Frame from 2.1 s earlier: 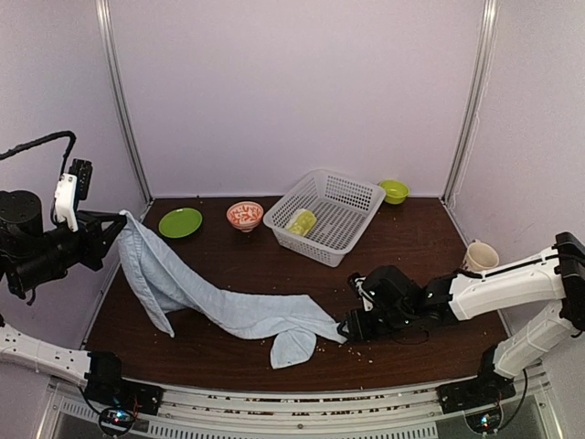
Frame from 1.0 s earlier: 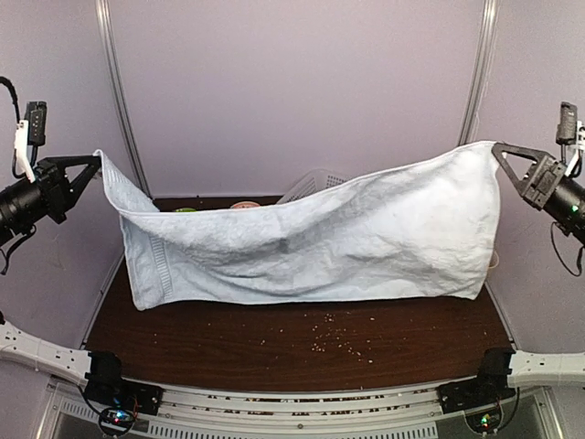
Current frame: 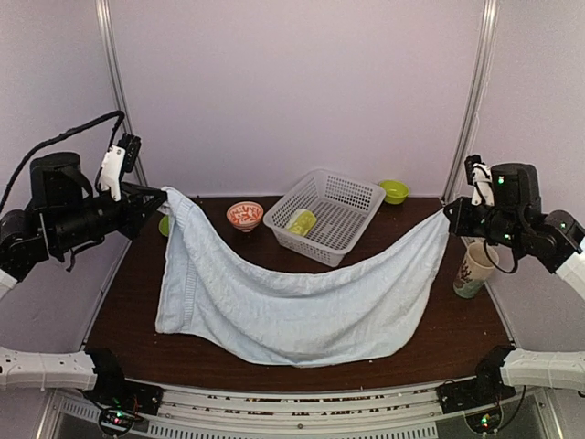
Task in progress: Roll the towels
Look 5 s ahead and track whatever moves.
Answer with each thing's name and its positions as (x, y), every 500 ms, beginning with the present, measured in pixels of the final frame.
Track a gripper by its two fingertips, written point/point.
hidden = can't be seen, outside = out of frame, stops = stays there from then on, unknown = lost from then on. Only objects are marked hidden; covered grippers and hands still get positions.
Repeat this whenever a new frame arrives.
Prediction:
light blue towel: (297, 302) (310, 220) (306, 337) (321, 340) (318, 312) (314, 282) (302, 249) (306, 345) (310, 306) (312, 301) (312, 309)
robot's left gripper: (165, 194)/(166, 195) (124, 146)/(125, 146) (106, 202)/(106, 203) (203, 252)/(203, 252) (193, 234)/(194, 234) (172, 239)/(172, 239) (99, 198)/(99, 199) (160, 239)/(160, 239) (182, 239)/(183, 239) (184, 241)/(185, 241) (168, 260)/(169, 260)
robot's right gripper: (447, 208)/(448, 208) (470, 163)/(471, 164) (499, 183)/(499, 183) (433, 249)/(434, 250) (433, 237)/(434, 238) (434, 224)/(435, 224) (507, 179)/(507, 179) (464, 223)/(464, 223) (437, 247)/(438, 248) (435, 237)/(435, 237) (442, 254)/(443, 254)

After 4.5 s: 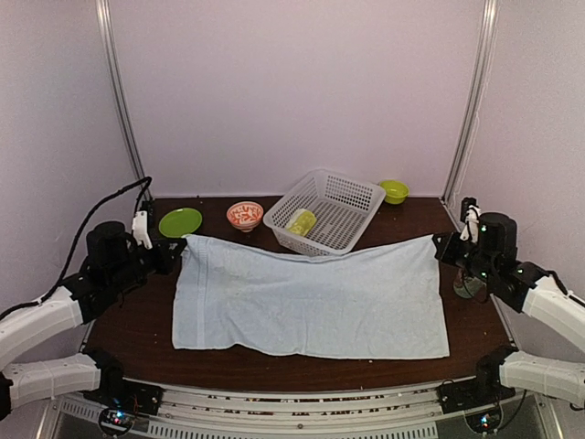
light blue towel: (313, 301) (312, 310) (311, 319) (309, 322) (307, 323) (306, 325) (304, 324) (296, 321) (279, 320) (275, 320) (274, 317)
robot's left gripper: (183, 241)/(184, 241) (168, 262)/(168, 262) (166, 281)/(167, 281) (169, 292)/(170, 292) (161, 301)/(178, 293) (166, 294)/(182, 283) (229, 299)/(238, 298) (213, 311)/(214, 311) (180, 307)/(181, 307) (181, 291)/(186, 290) (184, 296)/(188, 295)
robot's right gripper: (435, 236)/(436, 237) (442, 256)/(443, 256) (446, 272)/(447, 272) (447, 282)/(448, 283) (437, 282)/(452, 294) (426, 286)/(442, 295) (407, 294)/(426, 299) (402, 287)/(425, 292) (395, 295)/(415, 299) (397, 324)/(403, 323) (399, 309)/(402, 309)

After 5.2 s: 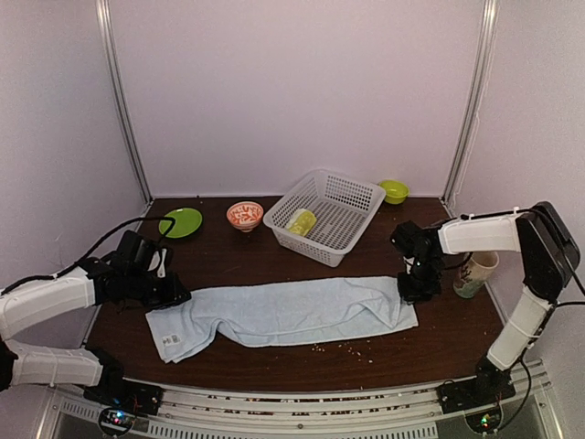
light blue towel: (279, 314) (279, 314) (279, 314) (279, 314) (282, 314) (285, 315) (285, 315) (285, 315) (288, 316) (292, 318) (294, 319)
robot's left gripper: (186, 297)/(190, 296) (191, 297)/(195, 296) (193, 298)/(197, 297) (193, 298)/(197, 297) (193, 299)/(197, 298) (194, 301)/(198, 300) (196, 302)/(199, 302) stops
robot's right gripper: (409, 302)/(415, 301) (400, 292)/(410, 294) (393, 312)/(401, 314) (398, 312)/(400, 312) (407, 306)/(411, 307) (404, 312)/(410, 312) (405, 319)/(408, 319) (411, 315)/(411, 315) (425, 316)/(425, 316) (432, 314)/(432, 314) (430, 326)/(441, 324)

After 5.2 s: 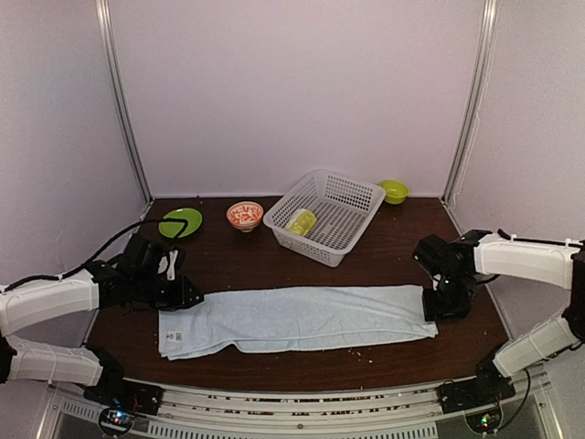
light blue towel: (294, 319) (294, 319) (295, 319) (296, 328) (296, 329) (297, 328) (298, 325) (304, 315) (285, 308) (275, 307) (275, 307)
robot's left gripper: (197, 300)/(203, 299) (203, 324)/(213, 324) (203, 343)/(204, 343) (183, 353)/(184, 353) (182, 323)/(188, 322) (221, 333)/(222, 333) (222, 342)/(223, 342) (231, 329)/(232, 329) (207, 305)/(207, 305) (196, 305)/(199, 305) (218, 310)/(223, 311)
robot's right gripper: (428, 319)/(448, 318) (372, 309)/(390, 307) (378, 321)/(395, 320) (386, 325)/(403, 326) (388, 296)/(410, 297) (397, 309)/(412, 310) (396, 292)/(411, 296) (396, 276)/(413, 283) (393, 257)/(414, 265) (393, 283)/(412, 286) (374, 307)/(388, 304)

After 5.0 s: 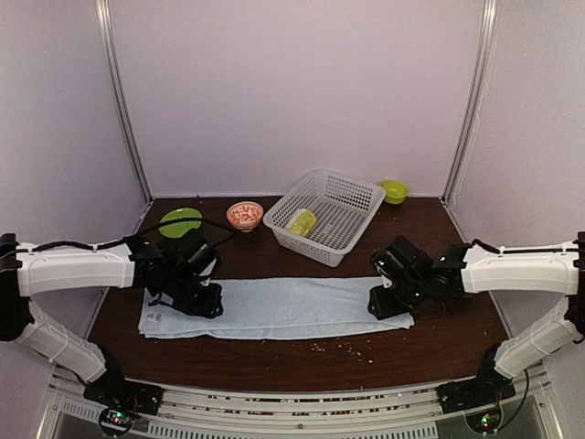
robot's left gripper: (212, 311)/(222, 312) (169, 321)/(191, 318) (172, 325)/(193, 322) (174, 324)/(194, 322) (180, 313)/(200, 311) (173, 308)/(193, 305) (172, 309)/(192, 306) (172, 309)/(192, 307) (173, 309)/(192, 307) (174, 309)/(194, 307) (159, 313)/(179, 309)
robot's right gripper: (368, 309)/(383, 306) (331, 317)/(345, 309) (333, 325)/(345, 316) (338, 326)/(353, 315) (404, 320)/(416, 321) (403, 324)/(411, 326) (405, 323)/(412, 325) (403, 327)/(410, 329) (409, 326)/(409, 326) (417, 320)/(418, 320) (421, 327)/(421, 327)

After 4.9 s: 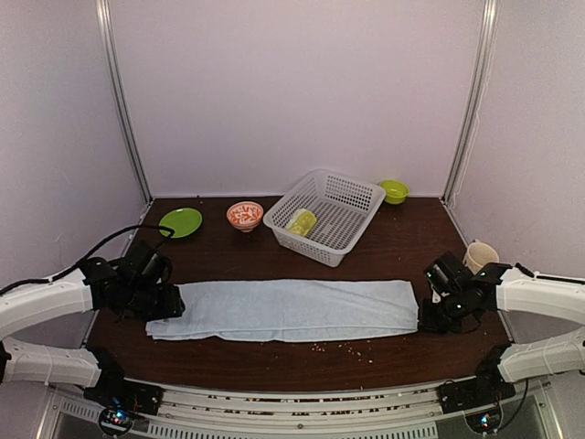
robot's left gripper: (163, 311)/(183, 307) (149, 337)/(163, 331) (148, 344)/(157, 340) (148, 344)/(161, 337) (150, 344)/(162, 338) (151, 339)/(163, 333) (155, 338)/(161, 335) (158, 334)/(159, 333) (159, 333)/(160, 332) (151, 337)/(170, 328) (164, 295)/(183, 286)
robot's right gripper: (421, 327)/(421, 327) (421, 326)/(421, 327) (420, 326)/(421, 326) (420, 327)/(420, 327) (419, 327)/(420, 327) (419, 327)/(419, 327) (418, 327)/(419, 327) (424, 319)/(425, 319) (433, 320)/(433, 320) (434, 327)/(435, 327) (424, 300)/(444, 308)

